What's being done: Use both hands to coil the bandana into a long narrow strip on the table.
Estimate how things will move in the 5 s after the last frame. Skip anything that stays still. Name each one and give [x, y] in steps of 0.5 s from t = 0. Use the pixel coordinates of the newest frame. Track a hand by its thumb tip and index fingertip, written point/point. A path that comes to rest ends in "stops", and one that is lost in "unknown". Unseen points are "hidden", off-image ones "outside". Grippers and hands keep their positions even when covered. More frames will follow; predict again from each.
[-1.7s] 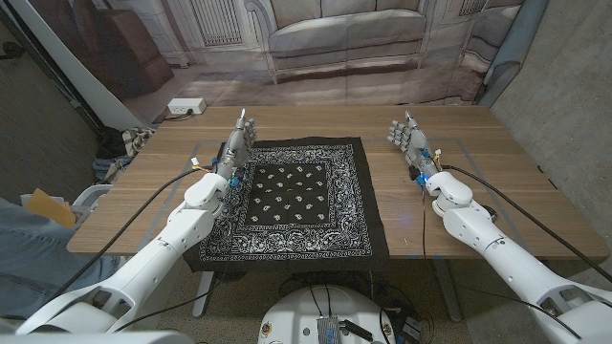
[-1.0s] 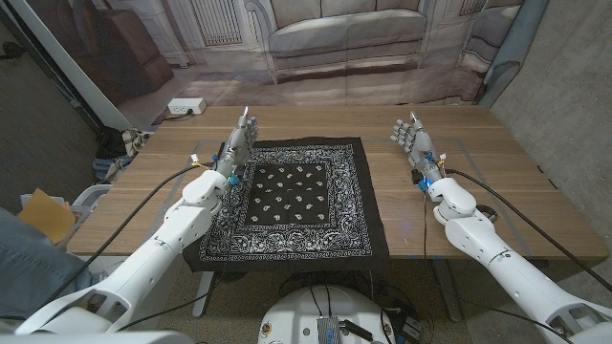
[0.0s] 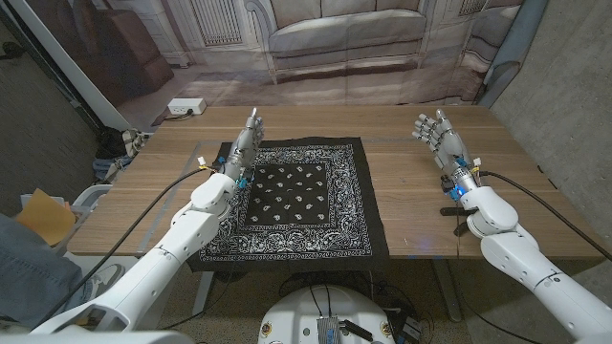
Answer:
left robot hand: [255, 108]/[260, 118] [259, 107]/[264, 117] [264, 106]/[268, 116] [268, 105]/[273, 114] [273, 104]/[277, 113] [278, 103]/[282, 112] [282, 102]/[286, 112] stops
right robot hand: [439, 110]/[420, 116] [450, 116]/[431, 121] [461, 122]/[440, 127] [470, 130]/[449, 134] [480, 139]/[460, 143] [491, 151]/[471, 153] [495, 161]/[481, 161] [494, 171]/[490, 166] [489, 181]/[492, 169] [484, 192]/[492, 171] [479, 202]/[492, 173]

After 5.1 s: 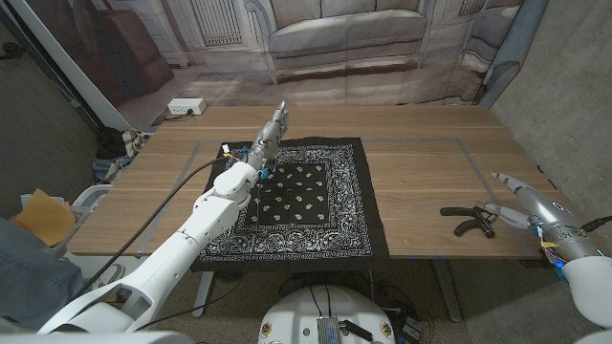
right robot hand: [478, 204]/[492, 174] [477, 212]/[488, 181] [475, 219]/[484, 187] [475, 225]/[481, 193] [476, 228]/[480, 196] [475, 230]/[476, 199] [471, 230]/[470, 201] [467, 228]/[467, 201] stops

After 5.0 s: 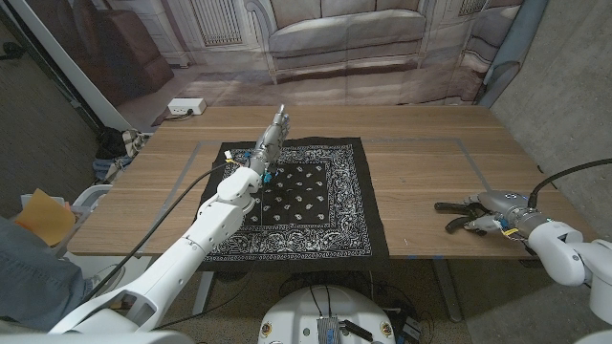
black hand grip strengthener: [465, 217] [458, 207] [445, 199] [414, 192] [387, 191] [364, 193] [338, 198] [314, 203] [302, 207] [296, 211] [294, 215]
left robot hand: [283, 105]/[288, 115] [283, 105]/[287, 115] [283, 104]/[285, 114] [279, 101]/[283, 112] [275, 103]/[281, 112] [271, 103]/[278, 111] [267, 102]/[276, 110] [264, 102]/[274, 111] stops
right robot hand: [464, 226]/[466, 201] [459, 217]/[456, 192] [449, 207]/[443, 183] [419, 201]/[410, 176] [391, 199]/[382, 174] [368, 200]/[358, 176] [344, 206]/[332, 181] [322, 210]/[308, 187] [311, 213]/[296, 192] [305, 215]/[289, 196] [302, 218]/[286, 201]

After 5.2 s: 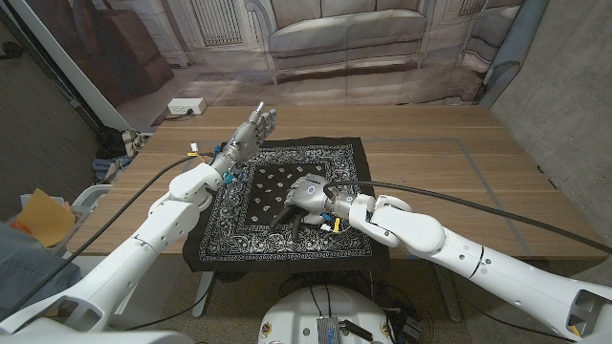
black paisley bandana: [290, 204] [290, 204] [291, 204] [295, 204] [309, 200] [325, 198] [336, 198] [340, 199] stops
black hand grip strengthener: [294, 217] [295, 220] [295, 219] [301, 214] [318, 208] [337, 204] [347, 203] [351, 205] stops
left robot hand: [262, 102]/[274, 110] [264, 104]/[276, 112] [266, 105]/[277, 113] [266, 104]/[277, 112] [267, 102]/[279, 110] [269, 101]/[280, 109] [272, 101]/[283, 109] [275, 102]/[286, 110] [278, 102]/[288, 111] [283, 103]/[291, 111] [289, 107]/[293, 112]
right robot hand: [302, 220]/[286, 203] [304, 224]/[287, 205] [304, 223]/[287, 206] [311, 219]/[295, 202] [326, 213]/[315, 195] [343, 210]/[334, 191] [353, 210]/[343, 191] [358, 212]/[345, 192] [358, 210]/[343, 184] [362, 203]/[349, 175] [376, 201]/[371, 169]

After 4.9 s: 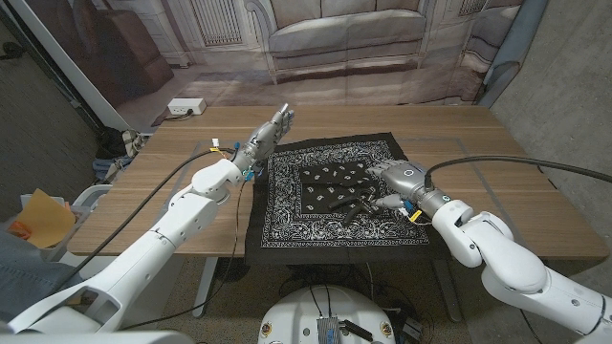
left robot hand: [287, 104]/[293, 111] [297, 118]/[293, 116] [304, 136]/[293, 125] [308, 151]/[291, 137] [310, 163]/[289, 146] [311, 185]/[288, 159] [306, 208]/[289, 172] [300, 228]/[289, 185] [296, 247]/[289, 200] [293, 263]/[289, 214] [291, 271]/[288, 224]
right robot hand: [373, 203]/[367, 170] [387, 197]/[386, 163] [382, 183]/[386, 153] [381, 170]/[390, 147] [393, 159]/[396, 145] [394, 151]/[395, 141] [386, 147]/[387, 137] [379, 143]/[379, 133] [375, 138]/[374, 128] [372, 134]/[370, 124] [369, 133]/[367, 124]

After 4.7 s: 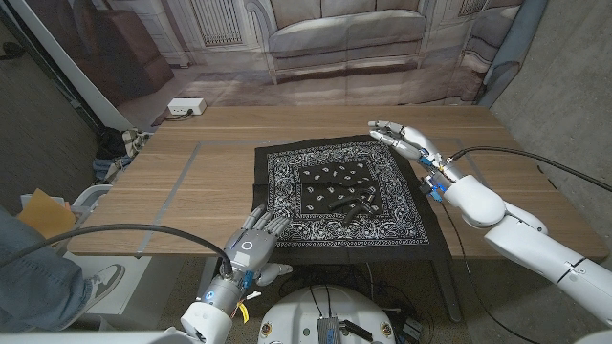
left robot hand: [292, 269]/[289, 220] [290, 273]/[288, 226] [289, 277]/[287, 233] [292, 270]/[290, 233] [293, 264]/[291, 235] [293, 259]/[290, 237] [289, 249]/[286, 234] [277, 224]/[280, 214] [278, 216]/[282, 205] [280, 212]/[283, 201] [281, 208]/[284, 197]
right robot hand: [370, 133]/[368, 123] [368, 133]/[366, 124] [366, 134]/[364, 125] [367, 134]/[366, 127] [369, 135]/[368, 128] [371, 135]/[370, 128] [373, 136]/[372, 129] [376, 136]/[375, 131] [382, 146]/[384, 137] [386, 176]/[394, 158] [390, 201]/[402, 175]

